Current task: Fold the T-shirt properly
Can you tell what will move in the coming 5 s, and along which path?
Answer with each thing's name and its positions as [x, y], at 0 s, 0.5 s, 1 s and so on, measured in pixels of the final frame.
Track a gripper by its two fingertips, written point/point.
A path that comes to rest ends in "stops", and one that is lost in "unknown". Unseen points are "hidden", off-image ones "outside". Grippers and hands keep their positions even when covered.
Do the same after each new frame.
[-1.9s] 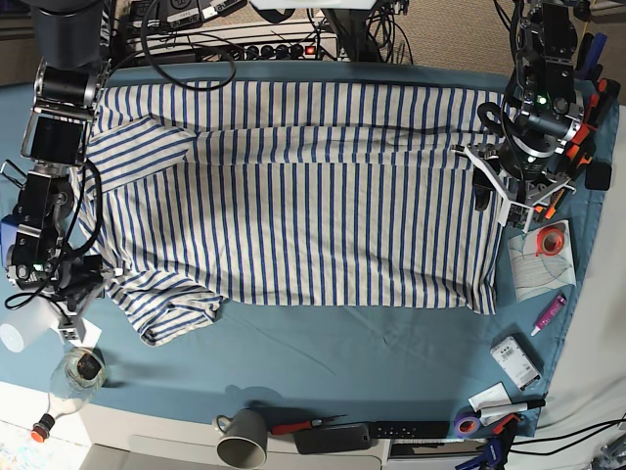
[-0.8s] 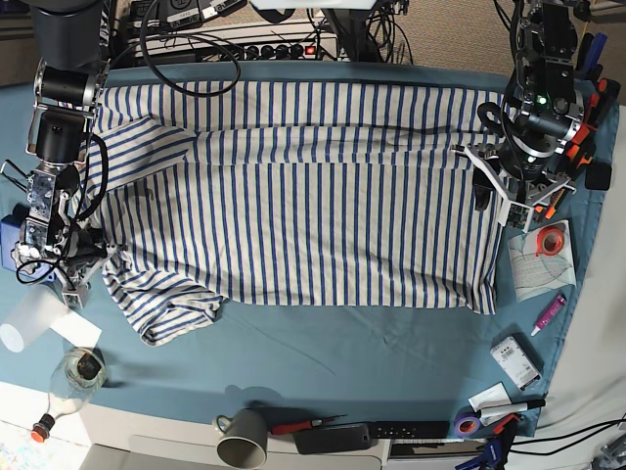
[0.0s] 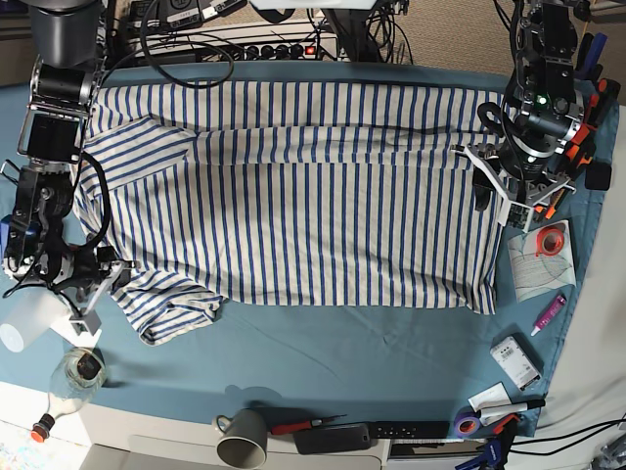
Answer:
robot's left gripper: [503, 218]/[478, 211] [503, 218]/[478, 211] [503, 218]/[478, 211] [503, 222]/[478, 215] [501, 222]/[476, 215] [494, 220]/[469, 214] [494, 220]/[469, 214] [497, 225]/[471, 219] [506, 273]/[482, 269] [480, 305]/[458, 299] [490, 292]/[469, 288]
robot's right gripper: [127, 267]/[127, 267] [104, 263]/[87, 266] [105, 248]/[89, 248] [136, 248]/[135, 248] [130, 241]/[129, 241] [144, 190]/[143, 190] [145, 206]/[141, 208] [112, 238]/[106, 240] [77, 259]/[71, 260] [78, 245]/[68, 245] [81, 245]/[66, 246]

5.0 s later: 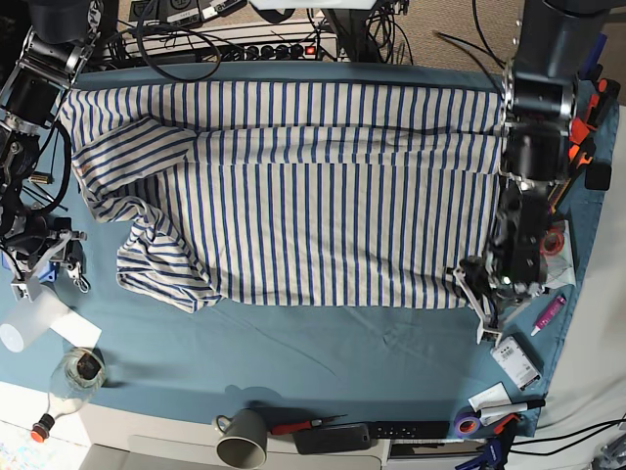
blue-and-white striped T-shirt: [290, 194] [290, 194] [290, 194] [290, 194] [290, 194] [290, 194] [290, 193] [290, 192] [290, 181] [290, 167] [288, 155]
robot's left gripper: [490, 292]/[469, 288] [483, 289]/[462, 285] [482, 288]/[461, 284] [482, 288]/[461, 284] [467, 285]/[465, 285] [456, 291]/[453, 291] [472, 305]/[470, 305] [469, 292]/[467, 292] [484, 268]/[481, 267] [500, 246]/[497, 246] [513, 206]/[510, 206]
robot's right gripper: [81, 245]/[66, 246] [64, 263]/[49, 259] [120, 243]/[109, 239] [145, 249]/[140, 247] [133, 279]/[132, 279] [124, 294]/[123, 294] [122, 293]/[120, 293] [100, 275]/[99, 275] [72, 263]/[71, 263] [71, 228]/[70, 228] [69, 218]/[68, 217]

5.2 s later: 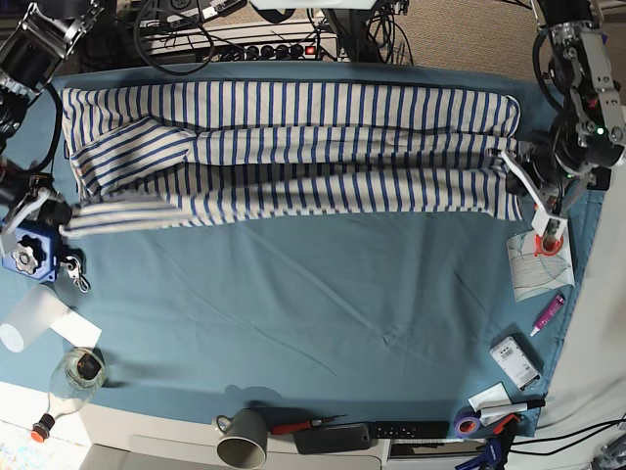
blue-and-white striped T-shirt: [288, 151] [286, 145] [285, 142] [284, 142] [284, 142] [284, 142] [284, 142] [284, 142] [283, 142] [280, 142] [262, 143]
robot's left gripper: [510, 195]/[508, 194] [513, 177]/[510, 176] [513, 159]/[510, 158] [512, 145]/[510, 144] [522, 133]/[501, 127] [557, 146]/[534, 138] [548, 158]/[509, 149] [508, 142]/[474, 138] [493, 140]/[488, 140] [490, 155]/[485, 154] [433, 161]/[428, 158]
robot's right gripper: [70, 212]/[69, 212] [45, 183]/[44, 183] [49, 156]/[48, 156] [51, 158]/[50, 158] [58, 147]/[50, 145] [58, 163]/[51, 161] stops

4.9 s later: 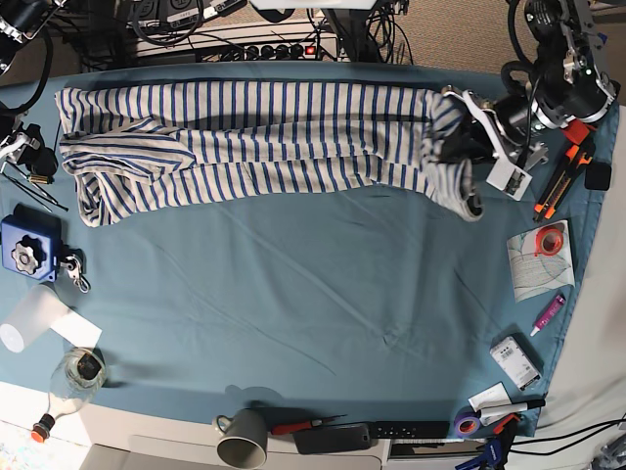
blue-and-white striped T-shirt: [269, 143] [235, 144] [214, 144] [209, 144] stops
robot's left gripper: [447, 163]/[443, 160] [328, 128]/[324, 123] [247, 136]/[243, 131] [225, 146]/[222, 141] [210, 145]/[194, 123] [226, 129]/[226, 128] [308, 168]/[308, 168] [309, 146]/[308, 146] stops
robot's right gripper: [58, 163]/[52, 161] [55, 177]/[48, 175] [55, 177]/[48, 175] [55, 177]/[48, 175] [55, 177]/[48, 175] [55, 177]/[48, 175] [55, 178]/[49, 176] [57, 178]/[48, 176] [69, 154]/[58, 150] [83, 153]/[72, 150] [98, 153]/[88, 149]

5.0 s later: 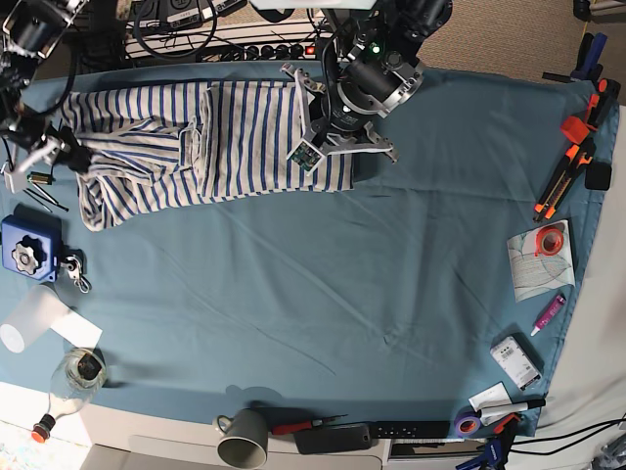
blue-and-white striped T-shirt: [209, 144] [216, 145] [224, 145] [233, 146] [239, 146] [248, 145] [258, 142] [264, 139] [269, 136] [274, 134] [276, 132]
robot's left gripper: [309, 145]/[308, 144] [309, 145]/[308, 144] [308, 146]/[307, 145] [305, 144]/[304, 143] [287, 131]/[287, 130] [323, 140]/[322, 139] [397, 150]/[396, 150] [429, 146]/[428, 146] stops
robot's right gripper: [98, 153]/[88, 149] [119, 158]/[115, 157] [136, 166]/[134, 166] [158, 164]/[156, 166] [180, 164]/[178, 166] [223, 136]/[221, 140] [262, 117]/[260, 120] [288, 114]/[287, 118] [318, 111]/[317, 114] [349, 96]/[348, 102] [349, 125]/[347, 138]

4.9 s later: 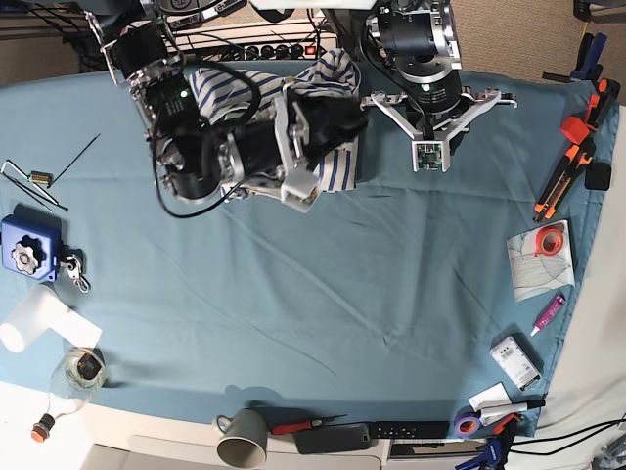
robot's left gripper: [432, 150]/[431, 149] [428, 150]/[427, 150] [316, 122]/[315, 122] [319, 156]/[317, 154] [395, 204]/[382, 199] [329, 180]/[319, 171] [282, 150]/[268, 131] [267, 143]/[253, 126] [266, 147]/[252, 131] [273, 159]/[258, 143] [278, 135]/[275, 132]
robot's right gripper: [354, 102]/[353, 115] [259, 235]/[252, 246] [151, 262]/[141, 268] [153, 240]/[144, 246] [154, 235]/[144, 241] [148, 232]/[138, 238] [146, 231]/[135, 237] stops

